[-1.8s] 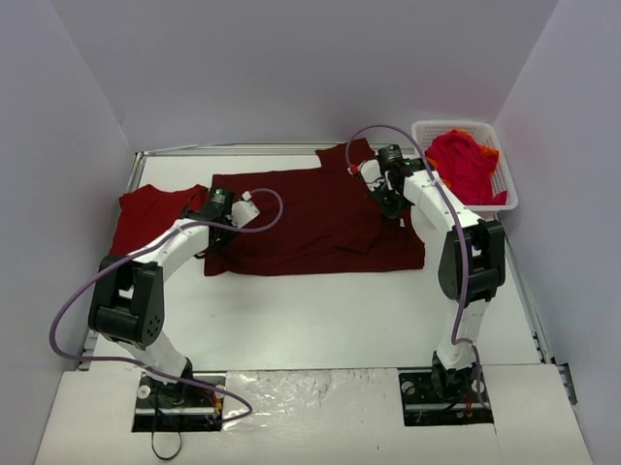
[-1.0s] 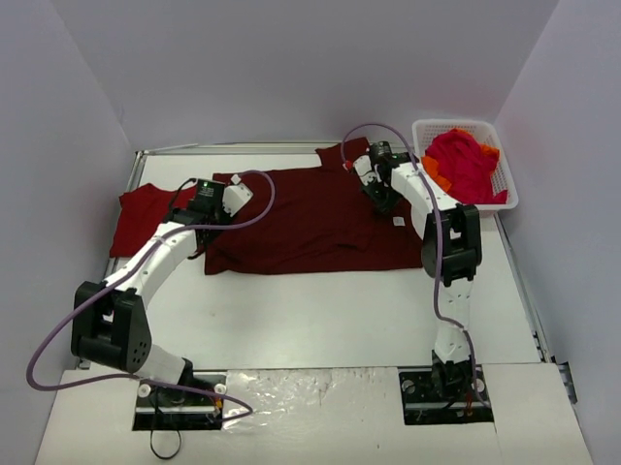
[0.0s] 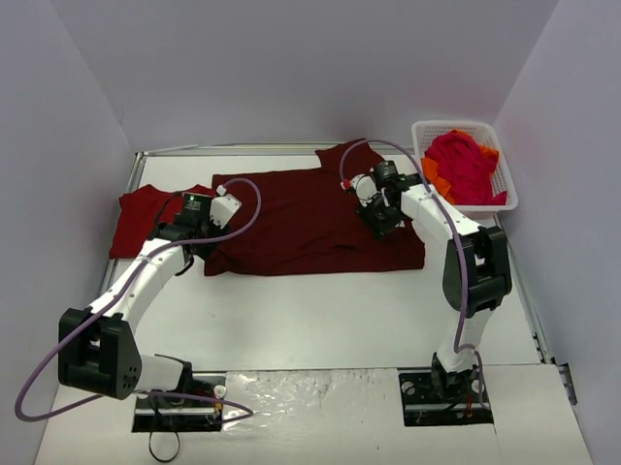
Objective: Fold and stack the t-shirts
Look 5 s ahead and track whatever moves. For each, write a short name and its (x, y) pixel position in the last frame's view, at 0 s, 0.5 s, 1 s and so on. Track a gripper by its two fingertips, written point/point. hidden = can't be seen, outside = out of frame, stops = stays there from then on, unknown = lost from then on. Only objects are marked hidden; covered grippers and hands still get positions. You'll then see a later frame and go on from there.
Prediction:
right gripper: (375, 237)/(387, 233) (357, 252)/(369, 249) (360, 253)/(368, 251) (364, 245)/(368, 244) (361, 241)/(369, 238) (361, 247)/(370, 245) (361, 243)/(368, 240) (362, 238)/(367, 236) (362, 232)/(366, 231) (359, 221)/(366, 220) (358, 217)/(368, 215)

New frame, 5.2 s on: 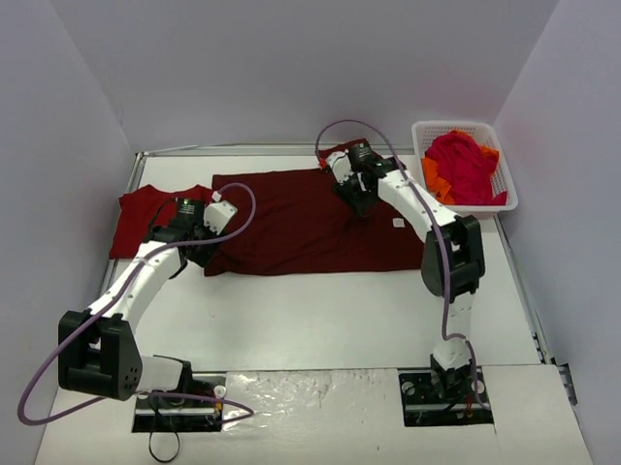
left gripper: (199, 265)/(210, 262) (197, 284)/(205, 283) (201, 283)/(209, 280) (204, 284)/(213, 280) (207, 286)/(217, 281) (207, 281)/(214, 277) (204, 280)/(209, 278) (201, 287)/(208, 284) (198, 280)/(211, 275) (201, 264)/(215, 259) (214, 269)/(228, 264)
right gripper: (357, 215)/(369, 213) (395, 241)/(406, 238) (402, 255)/(410, 252) (407, 259)/(414, 256) (412, 262)/(418, 260) stops

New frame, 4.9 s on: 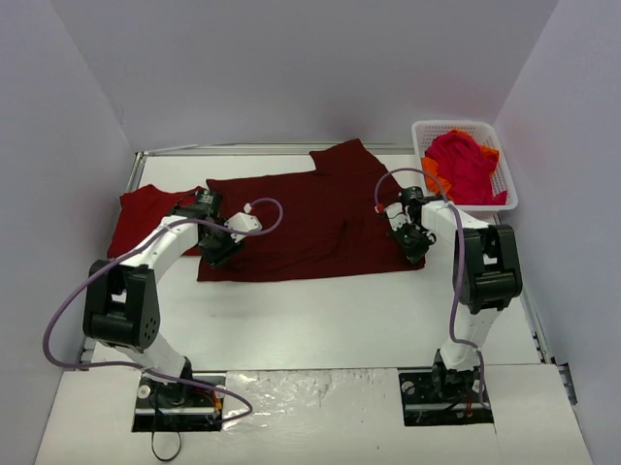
left gripper: (212, 268)/(225, 264) (222, 270)/(236, 264) (222, 267)/(233, 263) (223, 262)/(228, 260) (222, 261)/(226, 260) (221, 261)/(225, 260) (221, 262)/(227, 260) (217, 259)/(230, 255) (214, 242)/(228, 236) (211, 258)/(223, 253) (213, 266)/(223, 261)
right gripper: (413, 263)/(417, 262) (413, 263)/(417, 262) (413, 263)/(417, 262) (413, 263)/(417, 262) (413, 262)/(417, 261) (413, 262)/(417, 261) (413, 262)/(417, 260) (410, 260)/(418, 258) (401, 245)/(410, 241) (402, 248)/(412, 245) (405, 256)/(412, 254)

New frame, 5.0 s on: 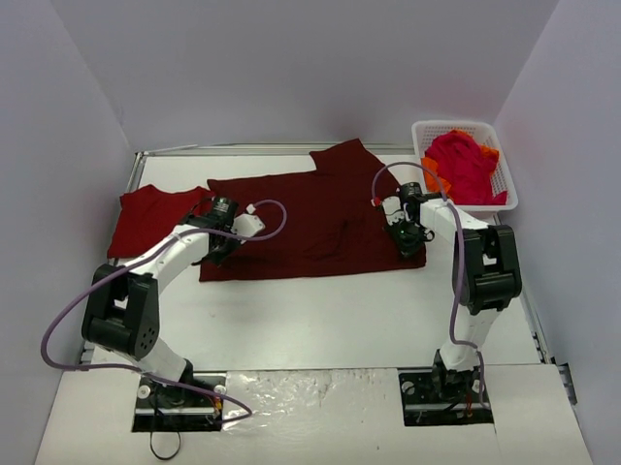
dark maroon t-shirt: (314, 220) (314, 220) (315, 224) (316, 228) (318, 235) (322, 245) (325, 251) stops
left gripper: (213, 266)/(223, 262) (217, 274)/(225, 270) (214, 280)/(222, 277) (211, 287)/(219, 284) (209, 294)/(217, 291) (206, 304)/(215, 300) (205, 301)/(215, 297) (208, 277)/(221, 271) (220, 225)/(236, 220) (225, 199)/(236, 203) (218, 195)/(230, 200)
right gripper: (405, 257)/(412, 255) (406, 256)/(411, 255) (408, 260)/(413, 259) (411, 265)/(415, 264) (415, 274)/(420, 273) (420, 287)/(425, 285) (420, 294)/(427, 292) (410, 277)/(420, 273) (388, 224)/(401, 219) (379, 209)/(393, 204) (378, 214)/(392, 209)

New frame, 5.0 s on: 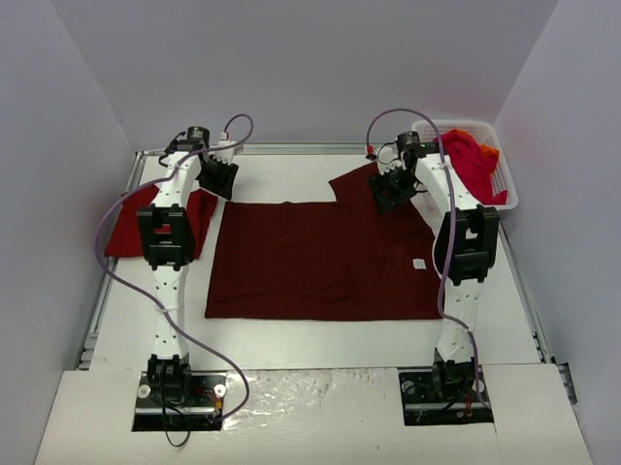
left gripper: (218, 195)/(230, 200) (221, 204)/(232, 207) (222, 204)/(232, 207) (226, 206)/(230, 207) (226, 206)/(230, 207) (232, 206)/(236, 206) (227, 201)/(231, 201) (226, 200)/(230, 201) (225, 203)/(229, 204) stops
right gripper: (378, 214)/(392, 209) (380, 217)/(393, 212) (380, 219)/(393, 214) (381, 220)/(393, 215) (382, 219)/(394, 214) (381, 196)/(393, 191) (377, 189)/(390, 185) (371, 181)/(385, 179) (368, 177)/(381, 175) stops

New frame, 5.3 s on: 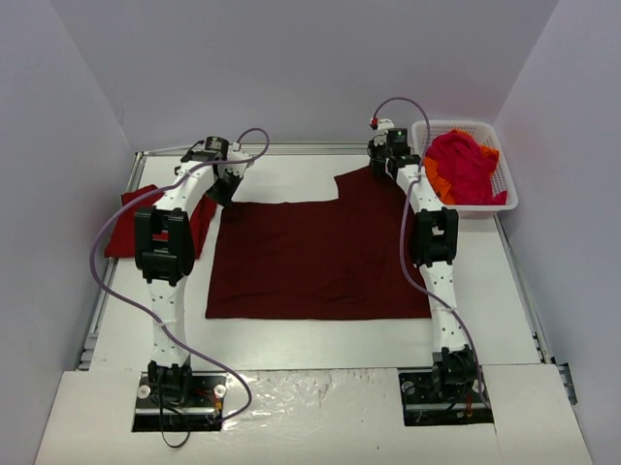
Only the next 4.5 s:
dark maroon t-shirt: (329, 254) (329, 253) (329, 252) (328, 251) (328, 252) (329, 254) (329, 258) (329, 262) (329, 267) (329, 271)
left gripper: (224, 205)/(228, 206) (224, 201)/(228, 202) (224, 198)/(228, 199) (221, 198)/(225, 199) (218, 205)/(222, 206) (216, 214)/(220, 214) (216, 221)/(220, 221) (216, 228)/(220, 228) (217, 232)/(221, 232) (222, 239)/(226, 239)
right gripper: (376, 175)/(380, 175) (378, 173)/(382, 173) (384, 161)/(388, 161) (392, 160)/(396, 160) (397, 167)/(400, 167) (401, 173)/(405, 173) (404, 184)/(408, 184) (407, 194)/(411, 194) (406, 206)/(410, 206) (406, 215)/(409, 215)

